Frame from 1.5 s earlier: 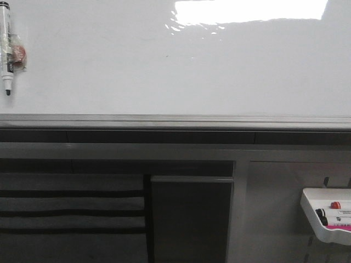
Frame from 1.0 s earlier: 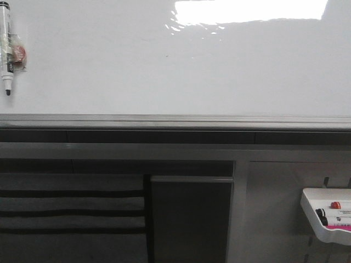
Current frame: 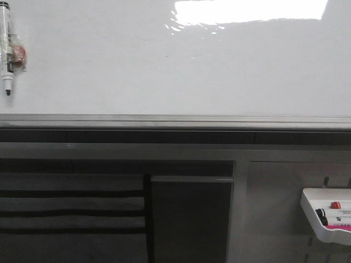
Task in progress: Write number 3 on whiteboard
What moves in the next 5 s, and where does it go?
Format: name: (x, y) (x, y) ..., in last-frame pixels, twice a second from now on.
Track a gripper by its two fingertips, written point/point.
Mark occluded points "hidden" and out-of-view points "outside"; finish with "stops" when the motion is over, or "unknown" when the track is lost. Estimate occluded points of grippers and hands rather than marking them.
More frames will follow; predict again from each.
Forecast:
black whiteboard marker with taped red magnet: (7, 48) (7, 48) (7, 48) (7, 48) (7, 48) (7, 48) (7, 48) (34, 46) (78, 43) (122, 41) (137, 35)
left gripper: outside outside outside outside outside outside (20, 80)/(21, 58) (34, 82)/(36, 61) (57, 86)/(61, 65) (80, 90)/(86, 69) (97, 87)/(105, 66)
right gripper: outside outside outside outside outside outside (333, 41)/(339, 56) (315, 38)/(325, 54) (286, 34)/(301, 50) (257, 31)/(277, 47) (166, 32)/(189, 22)

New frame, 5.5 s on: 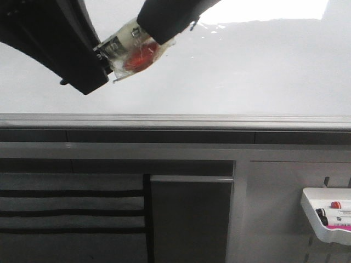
black whiteboard marker with taped red magnet: (137, 35) (138, 32) (238, 28) (275, 40) (239, 19) (208, 14) (211, 36) (210, 48) (184, 23) (210, 27) (195, 15)
left gripper: (97, 87)/(105, 66) (101, 84)/(109, 61) outside outside outside outside outside outside outside outside (150, 66)/(146, 34)
right gripper: (149, 32)/(167, 26) (154, 30)/(170, 24) (253, 24)/(266, 26) (289, 36)/(302, 37) (251, 13)/(263, 18) (217, 9)/(228, 11) (218, 30)/(231, 33) (218, 42)/(231, 45) (196, 18)/(209, 22) (237, 21)/(250, 19) (225, 8)/(236, 14)

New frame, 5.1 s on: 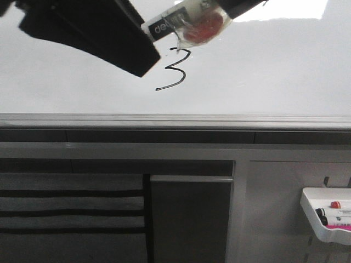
black whiteboard marker with taped red magnet: (192, 12) (190, 12) (189, 11) (188, 10) (140, 19) (93, 28) (46, 37) stops
left gripper: (150, 66)/(146, 34) (152, 61)/(151, 32) (154, 55)/(155, 30) (157, 49)/(160, 28) (121, 56)/(124, 30) (85, 62)/(88, 32) (49, 68)/(52, 34) (49, 60)/(43, 26) (0, 43)/(9, 20) outside outside
right gripper: (222, 5)/(233, 13) (220, 3)/(231, 12) (218, 2)/(229, 11) (216, 0)/(228, 9) outside outside outside outside outside outside outside

